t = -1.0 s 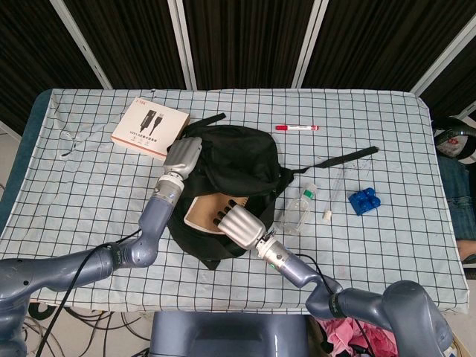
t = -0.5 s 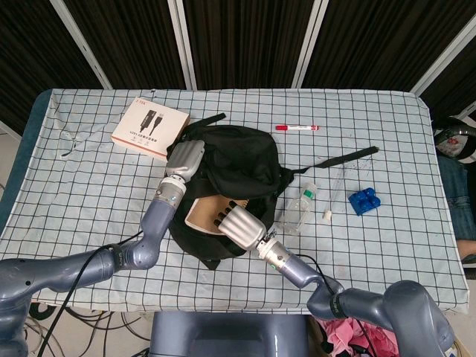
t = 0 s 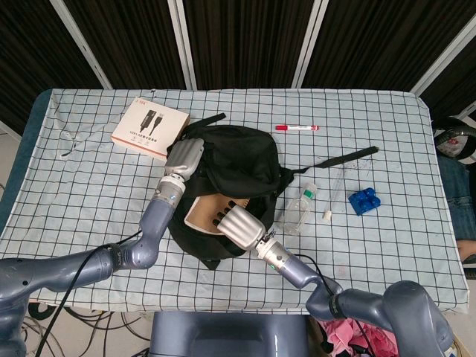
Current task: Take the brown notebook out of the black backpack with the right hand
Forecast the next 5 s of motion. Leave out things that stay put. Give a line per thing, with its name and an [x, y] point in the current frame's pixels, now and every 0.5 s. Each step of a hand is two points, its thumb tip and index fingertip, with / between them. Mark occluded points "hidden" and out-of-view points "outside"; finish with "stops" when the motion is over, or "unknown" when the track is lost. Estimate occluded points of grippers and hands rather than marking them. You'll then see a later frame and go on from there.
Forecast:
brown spiral notebook: [218, 210] [220, 210] [224, 209] [225, 211] [243, 204] [281, 187] [324, 164] [353, 145] [333, 145] [296, 164] [292, 182]
left robot hand: [205, 168]/[207, 152] [200, 164]/[203, 148] [202, 167]/[204, 151] [202, 167]/[204, 152] [199, 170]/[201, 154] [201, 175]/[203, 158] [208, 192]/[213, 159] [199, 204]/[207, 151] [173, 196]/[181, 141] [161, 194]/[170, 141] [157, 192]/[163, 138]
right robot hand: [222, 227]/[214, 222] [220, 227]/[213, 223] [230, 226]/[220, 218] [240, 225]/[231, 214] [266, 214]/[260, 201] [310, 195]/[309, 183] [353, 175]/[355, 164] [376, 153]/[379, 141] [349, 150]/[349, 136] [302, 170]/[296, 155] [295, 196]/[285, 169]

